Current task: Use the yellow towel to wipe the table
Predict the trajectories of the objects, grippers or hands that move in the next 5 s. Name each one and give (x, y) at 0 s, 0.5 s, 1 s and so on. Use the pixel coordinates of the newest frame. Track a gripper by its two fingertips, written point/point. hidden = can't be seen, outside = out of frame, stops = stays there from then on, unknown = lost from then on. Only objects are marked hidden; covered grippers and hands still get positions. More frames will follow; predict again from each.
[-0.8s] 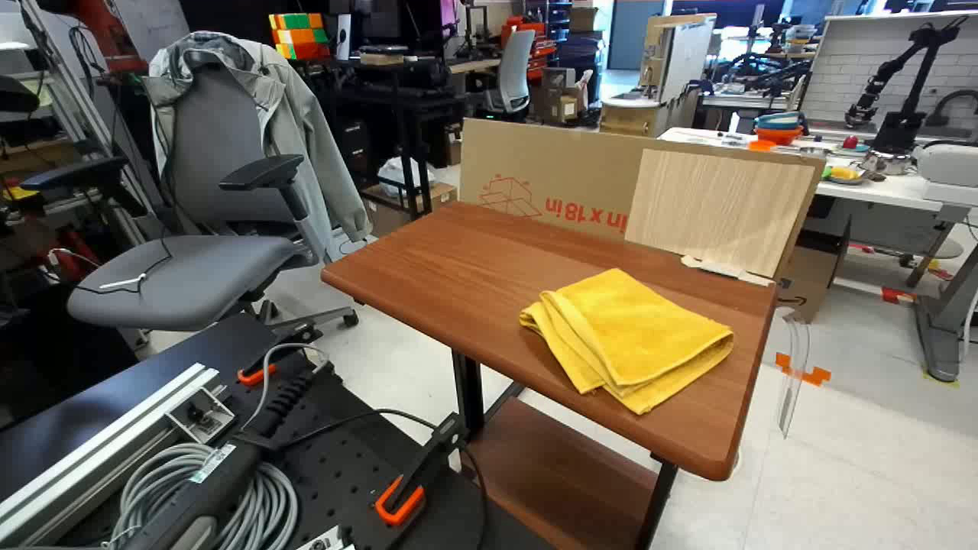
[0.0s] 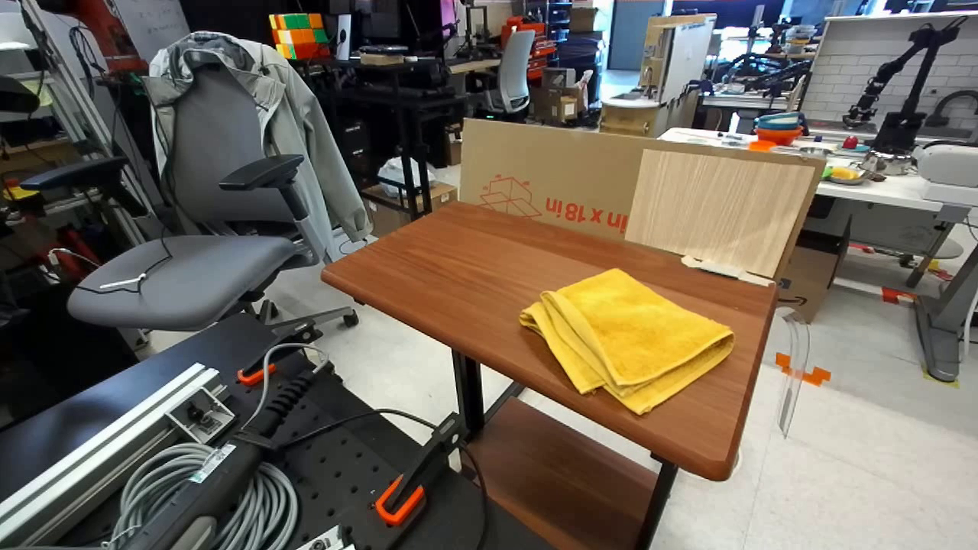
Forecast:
yellow towel: (627, 338) (627, 338) (627, 338) (627, 338) (627, 338) (624, 332) (619, 320) (614, 308) (640, 292) (723, 320) (653, 336)
gripper: outside (537, 28)/outside (581, 65)/(566, 15) (600, 208)/(609, 160) (615, 332)/(635, 285) (617, 358)/(639, 314) (599, 363)/(624, 324) (591, 360)/(617, 324) (613, 329)/(639, 293) (688, 359)/(723, 323) (618, 386)/(640, 342)

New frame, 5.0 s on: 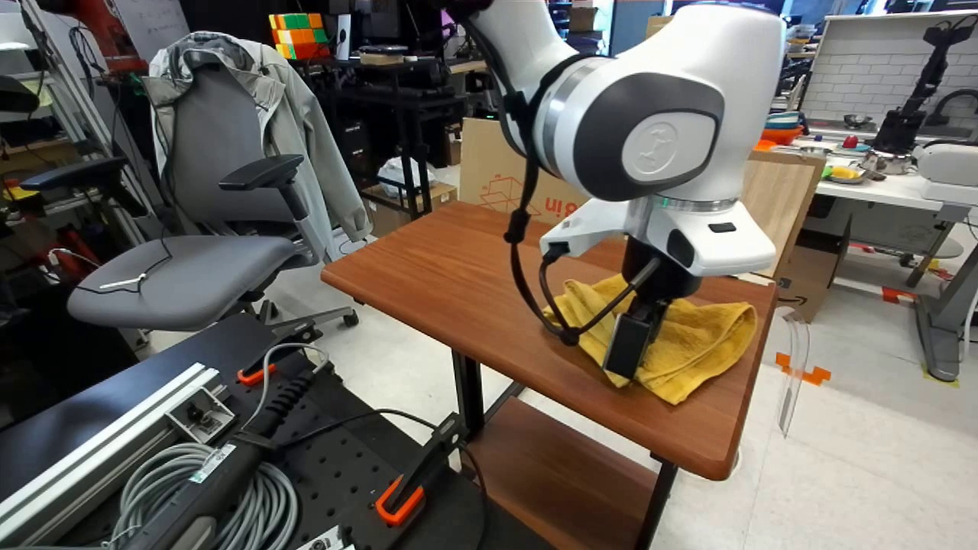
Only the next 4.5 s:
yellow towel: (653, 336) (604, 333) (556, 330) (530, 294) (504, 258) (496, 245) (526, 278) (556, 312) (593, 339) (631, 353)
gripper: (618, 386)/(640, 342) (508, 376)/(522, 331) (536, 377)/(557, 335) (547, 314)/(576, 286) (502, 273)/(533, 253) (454, 263)/(483, 245) (436, 283)/(460, 262) (475, 326)/(503, 301) (570, 394)/(608, 361) (605, 325)/(647, 287)

